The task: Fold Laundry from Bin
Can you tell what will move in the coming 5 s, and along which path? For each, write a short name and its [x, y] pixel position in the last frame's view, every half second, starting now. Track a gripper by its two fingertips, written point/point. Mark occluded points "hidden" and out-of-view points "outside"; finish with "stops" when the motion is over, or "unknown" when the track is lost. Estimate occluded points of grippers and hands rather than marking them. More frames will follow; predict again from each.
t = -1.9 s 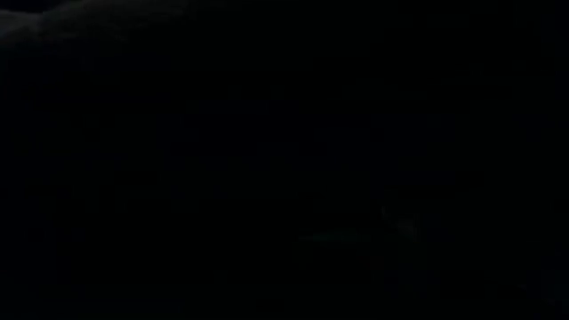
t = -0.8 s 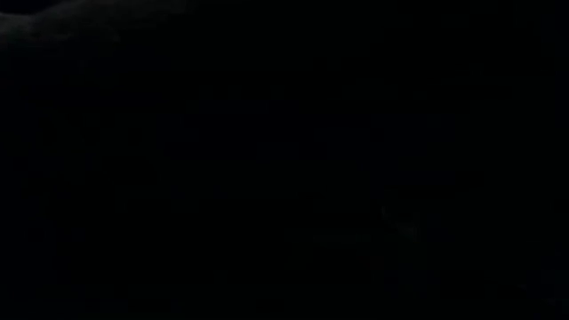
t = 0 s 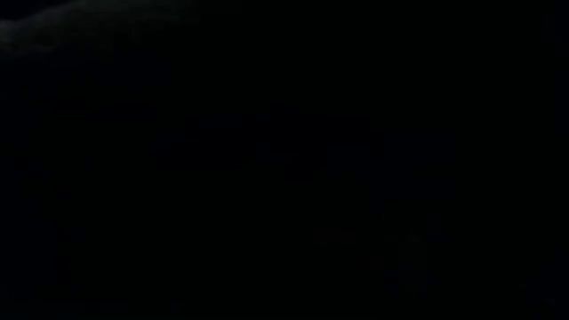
dark denim jeans: [284, 163] [284, 163] [284, 163] [286, 164] [291, 171] [293, 180] [293, 189] [293, 189] [293, 187] [295, 180] [291, 169]

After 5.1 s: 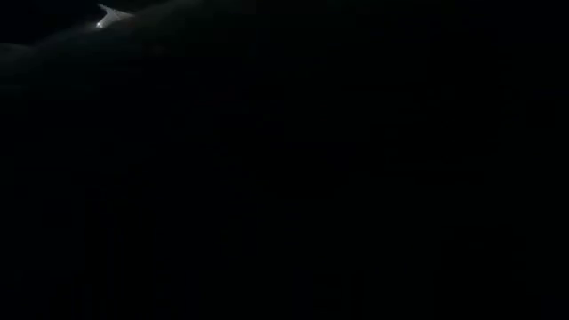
dark denim jeans: [289, 166] [296, 176] [296, 178] [297, 174] [297, 172] [297, 172] [295, 182] [293, 196] [292, 197] stops
left gripper: outside outside outside outside outside outside outside [53, 82]/[69, 82] [53, 94]/[73, 92] [22, 118]/[52, 115] [20, 138]/[61, 133]
right gripper: outside outside outside outside outside outside outside [531, 115]/[548, 111] [547, 111]/[565, 107] stops

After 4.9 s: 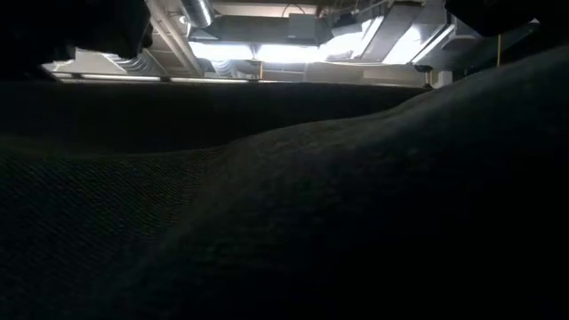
dark denim jeans: [292, 201] [292, 202] [293, 204] [293, 204] [295, 206] [296, 209] [308, 209] [316, 209] [316, 209] [316, 209] [318, 197]
left gripper: [22, 138]/[62, 133] [15, 138]/[59, 131] [7, 138]/[55, 130] [4, 142]/[58, 133] [4, 168]/[45, 162] [7, 183]/[40, 179] [12, 205]/[37, 201] [13, 218]/[36, 213] [13, 218]/[36, 213] [13, 218]/[36, 213] [5, 218]/[22, 214]
right gripper: [547, 111]/[565, 107] [547, 111]/[565, 107] [547, 111]/[565, 107] [547, 111]/[565, 107] [547, 111]/[565, 107] [547, 111]/[565, 107] [539, 106]/[565, 101] outside outside [387, 100]/[434, 95] [411, 141]/[452, 137]

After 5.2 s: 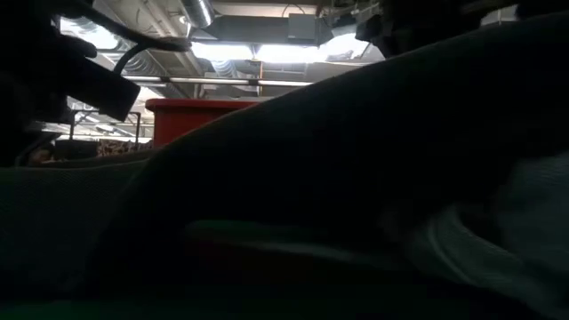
left gripper: [0, 218]/[13, 215] [0, 218]/[11, 215] [7, 210]/[21, 207] [17, 198]/[39, 194] [38, 141]/[58, 138] outside outside outside outside outside outside
right gripper: [425, 156]/[462, 151] [426, 156]/[456, 151] [405, 120]/[429, 115] [367, 60]/[389, 54] [359, 44]/[390, 40] [369, 53]/[397, 47] [382, 65]/[403, 56] [449, 85]/[468, 79] [466, 92]/[484, 87] [450, 89]/[467, 85] [433, 86]/[451, 83]

